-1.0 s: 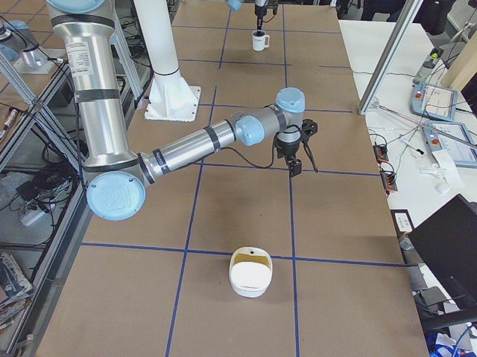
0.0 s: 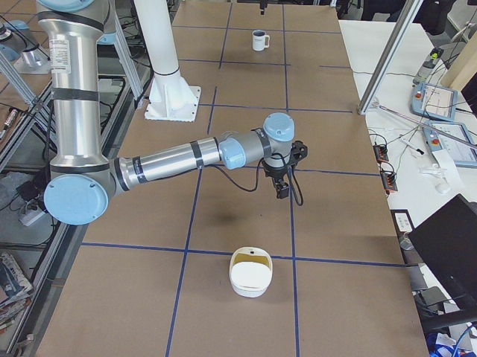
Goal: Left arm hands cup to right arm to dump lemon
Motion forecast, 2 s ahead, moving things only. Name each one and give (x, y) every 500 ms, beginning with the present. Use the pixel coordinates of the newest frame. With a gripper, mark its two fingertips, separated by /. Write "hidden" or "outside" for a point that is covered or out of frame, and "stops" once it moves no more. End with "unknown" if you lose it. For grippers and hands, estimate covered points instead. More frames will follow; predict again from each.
robot's left gripper: (265, 8)/(262, 14) outside outside stops
robot's right gripper: (267, 179)/(278, 199) (260, 194)/(269, 215) (257, 202)/(263, 225) (251, 206)/(255, 230) (247, 211)/(252, 235)

